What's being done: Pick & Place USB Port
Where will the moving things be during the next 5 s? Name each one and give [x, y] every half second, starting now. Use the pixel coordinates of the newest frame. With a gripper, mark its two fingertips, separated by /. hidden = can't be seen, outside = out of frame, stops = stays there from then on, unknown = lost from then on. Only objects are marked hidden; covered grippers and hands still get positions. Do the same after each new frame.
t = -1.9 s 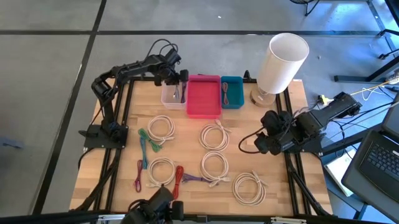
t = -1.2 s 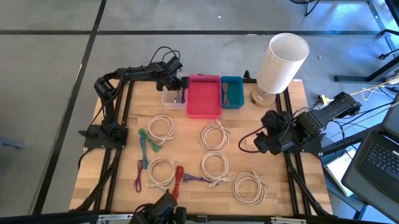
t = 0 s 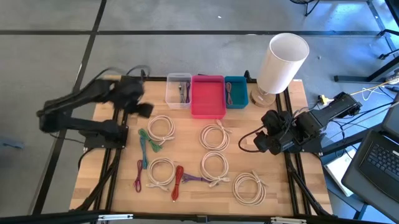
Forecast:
teal bundled cable: [144, 153] [144, 153] [144, 153] [144, 153] [145, 147] [152, 111] [161, 97] [171, 89] [180, 82] [178, 86] [176, 91]
robot's left gripper: [140, 115]/[147, 117] [131, 143]/[139, 143] [141, 157]/[148, 157] [141, 155]/[147, 155] [140, 153]/[141, 153] [155, 113]/[156, 113] [175, 77]/[175, 77] [184, 78]/[185, 78] [181, 85]/[181, 85] [177, 90]/[178, 90] [177, 94]/[178, 94]
robot's right gripper: [256, 133]/[264, 126] [256, 134]/[264, 127] [256, 134]/[263, 127] [256, 134]/[263, 127] [256, 134]/[263, 127] [255, 134]/[263, 127] [251, 136]/[259, 129] [250, 136]/[257, 129] [250, 139]/[257, 132] [249, 143]/[256, 135] [248, 143]/[255, 136]

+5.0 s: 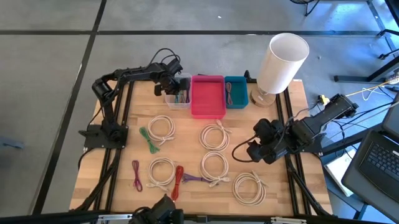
robot's left gripper: [177, 94]/[178, 94] [178, 93]/[182, 92] [180, 96]/[184, 97] [149, 135]/[153, 137] [131, 167]/[137, 167] [127, 181]/[134, 183] [132, 171]/[137, 172] [137, 176]/[140, 176] [136, 176]/[136, 176] [134, 177]/[136, 178] [132, 176]/[138, 178]

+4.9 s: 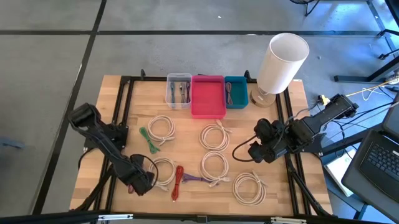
maroon bundled cable: [133, 178] [133, 178] hidden [158, 106] [173, 87] [181, 78] [177, 84] [178, 89] [177, 90] stops
robot's left gripper: [131, 176]/[137, 178] [136, 177]/[137, 178] [150, 150]/[150, 150] [157, 98]/[157, 98] [177, 69]/[178, 69] [182, 78]/[182, 78] [177, 90]/[177, 90] [182, 92]/[182, 92] [177, 90]/[178, 90] [178, 95]/[178, 95] [178, 93]/[181, 93]
robot's right gripper: [251, 145]/[258, 137] [249, 146]/[257, 138] [249, 144]/[256, 136] [244, 143]/[251, 136] [239, 147]/[246, 140] stops

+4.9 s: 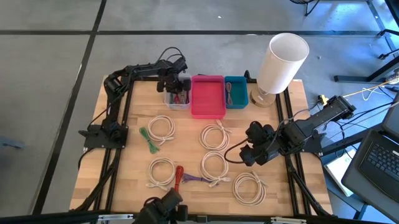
green bundled cable: [148, 141] [148, 141] [148, 141] [148, 141] [148, 141] [148, 141] [149, 141] [150, 141] [162, 129] [179, 114] [193, 112]
white coiled cable: [161, 129] [161, 129] [161, 129] [161, 129] [161, 129] [161, 129] [164, 129] [167, 129] stops
robot's left gripper: [177, 93]/[180, 93] [175, 89]/[181, 90] [160, 95]/[165, 97] [137, 123]/[142, 125] [140, 148]/[147, 147] [144, 143]/[149, 141] [144, 141]/[149, 140] [148, 141]/[148, 141] [162, 129]/[162, 129] [182, 116]/[182, 116] [195, 116]/[195, 116]
robot's right gripper: [241, 149]/[248, 142] [241, 149]/[248, 142] [241, 149]/[248, 142] [240, 147]/[248, 140] [241, 148]/[248, 140] [241, 148]/[248, 140] [241, 148]/[248, 140] [241, 148]/[248, 140] [240, 145]/[247, 137] [214, 136]/[219, 127] [205, 112]/[209, 102]

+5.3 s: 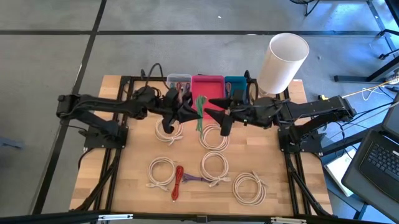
green bundled cable: [200, 114] [204, 112] [206, 110] [207, 109] [227, 102] [234, 88] [232, 79] [234, 79] [234, 84] [234, 88] [234, 90]
robot's left gripper: [201, 116]/[201, 116] [206, 113]/[206, 113] [207, 113]/[207, 113] [209, 114]/[206, 118] [204, 109]/[201, 116] [199, 109]/[197, 116] [196, 112]/[195, 119] [193, 115]/[193, 121] [188, 112]/[187, 119] [178, 108]/[175, 116] [175, 109]/[173, 117]
robot's right gripper: [204, 110]/[209, 101] [204, 110]/[208, 101] [206, 107]/[206, 106] [206, 107]/[206, 106] [230, 97]/[230, 97] [235, 85]/[235, 85] [231, 75]/[232, 75] [235, 76]/[236, 76] [232, 82]/[233, 82] [233, 84]/[234, 84] [232, 89]/[232, 89]

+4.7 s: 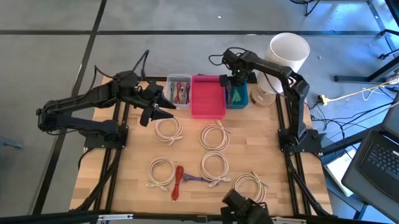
purple bundled cable: [196, 179] [196, 179] [196, 179] [196, 179] [196, 179] [196, 179] [196, 179] [196, 179] [197, 178] [198, 178] [188, 167]
robot's right gripper: [235, 87]/[235, 87] [233, 91]/[233, 91] [228, 89]/[232, 89] [224, 85]/[232, 84] [216, 87]/[224, 85] [215, 144]/[219, 138] [211, 182]/[213, 174] [201, 179]/[202, 171] [201, 185]/[201, 177] [201, 184]/[201, 176] [202, 179]/[202, 179]

